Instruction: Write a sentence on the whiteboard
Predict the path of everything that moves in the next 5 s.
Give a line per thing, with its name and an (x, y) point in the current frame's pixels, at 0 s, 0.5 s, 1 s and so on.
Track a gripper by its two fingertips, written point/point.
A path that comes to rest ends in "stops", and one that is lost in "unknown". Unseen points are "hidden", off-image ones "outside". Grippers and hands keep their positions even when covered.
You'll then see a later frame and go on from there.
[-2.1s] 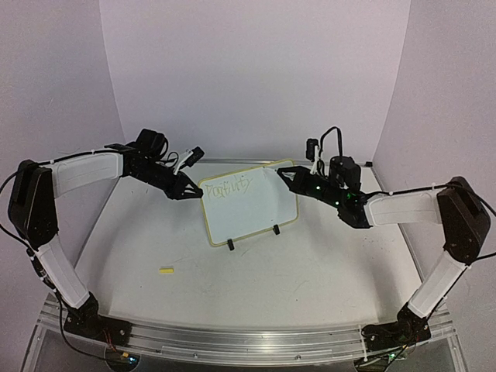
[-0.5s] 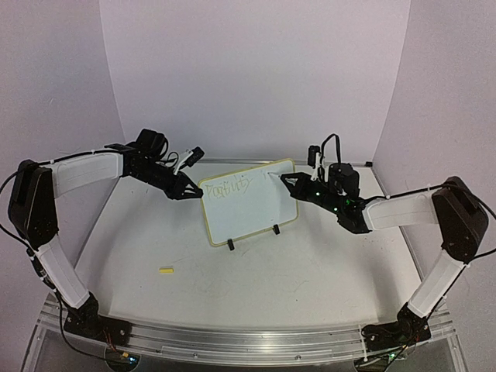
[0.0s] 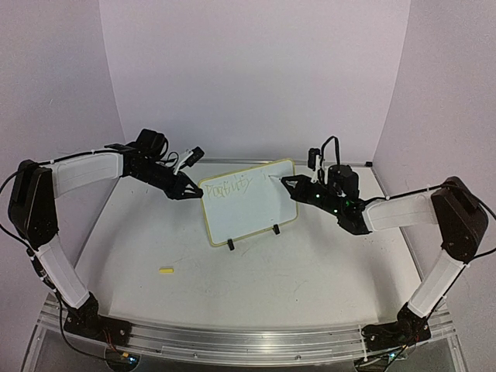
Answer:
white marker: (281, 179) (281, 180) (281, 177) (282, 175) (284, 177) (284, 181) (272, 183) (237, 208) (228, 216) (229, 221) (230, 216)
right gripper: (281, 181)/(282, 177) (281, 182)/(282, 179) (281, 178)/(282, 174) (282, 176)/(284, 173) (284, 178)/(285, 175) (284, 182)/(286, 179) (273, 185)/(275, 182) (236, 210)/(238, 207) (227, 218)/(228, 214) (228, 222)/(229, 219) (228, 218)/(229, 214)

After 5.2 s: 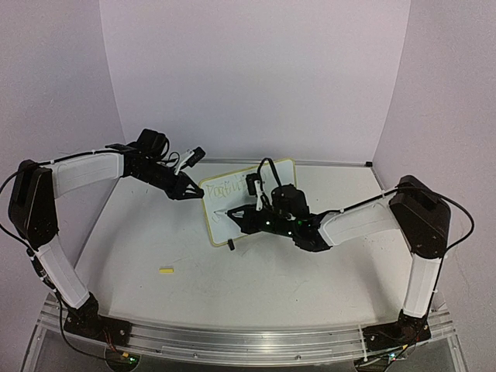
white marker: (229, 213) (227, 218) (230, 227) (234, 225) (235, 218) (233, 215) (234, 217) (236, 221) (237, 218) (239, 211) (242, 208)
right gripper: (226, 215)/(228, 211) (226, 220)/(227, 216) (228, 229)/(229, 225) (233, 227)/(234, 224) (234, 220)/(235, 217) (231, 216)/(233, 213) (233, 219)/(234, 216) (235, 222)/(236, 219) (235, 220)/(237, 216) (238, 213)/(239, 209) (241, 210)/(242, 206)

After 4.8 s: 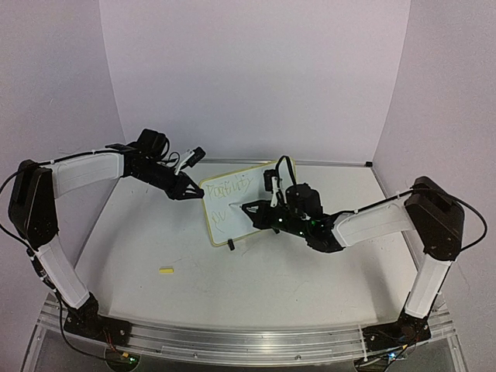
white marker: (243, 206) (241, 212) (242, 212) (243, 210) (242, 208) (243, 214) (247, 217) (248, 215) (246, 209) (246, 208) (249, 213)
right gripper: (241, 208)/(243, 205) (240, 213)/(241, 209) (240, 214)/(242, 211) (242, 212)/(243, 208) (241, 210)/(242, 206) (242, 216)/(243, 212) (246, 219)/(247, 216) (247, 216)/(248, 213) (245, 211)/(246, 207) (245, 210)/(246, 206) (248, 214)/(249, 211)

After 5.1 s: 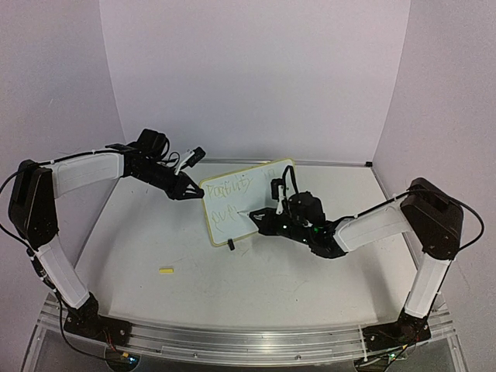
white marker: (250, 214) (250, 213) (249, 210) (249, 210) (250, 209) (251, 206) (252, 206) (255, 213) (258, 208) (259, 203) (257, 208)
right gripper: (249, 215)/(250, 212) (248, 215)/(250, 212) (248, 212)/(249, 208) (248, 212)/(249, 208) (249, 210)/(250, 207) (249, 207)/(251, 204) (251, 208)/(252, 205) (254, 215)/(256, 212) (257, 210)/(259, 207) (259, 205)/(260, 201) (256, 210)/(258, 206)

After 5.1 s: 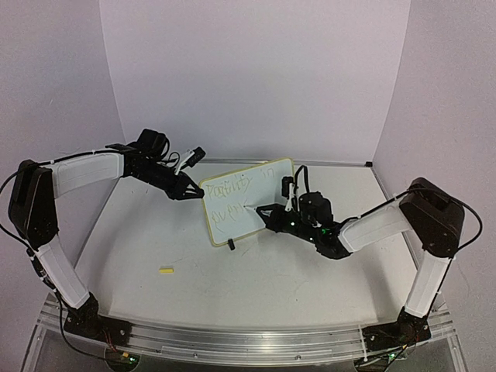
white marker: (257, 209) (254, 222) (258, 216) (266, 207) (276, 204) (273, 200) (274, 201) (275, 203) (273, 196) (275, 199) (278, 202)
right gripper: (256, 211)/(257, 207) (253, 224)/(255, 220) (258, 218)/(259, 214) (266, 209)/(267, 205) (276, 205)/(276, 202) (273, 201)/(274, 198) (273, 203)/(274, 199) (274, 205)/(276, 201) (273, 198)/(275, 194) (275, 201)/(277, 197) (277, 204)/(278, 201)

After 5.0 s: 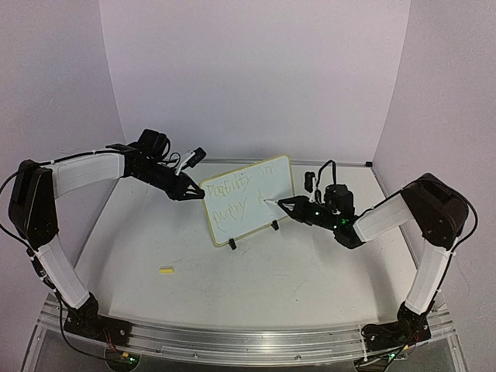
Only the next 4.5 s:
white marker: (277, 202) (280, 201) (281, 196) (280, 195) (280, 195) (282, 197) (281, 194) stops
right gripper: (277, 204)/(278, 201) (280, 203)/(281, 200) (281, 198)/(282, 195) (280, 197)/(281, 194) (280, 197)/(281, 193) (281, 198)/(283, 194) (281, 195)/(282, 191) stops

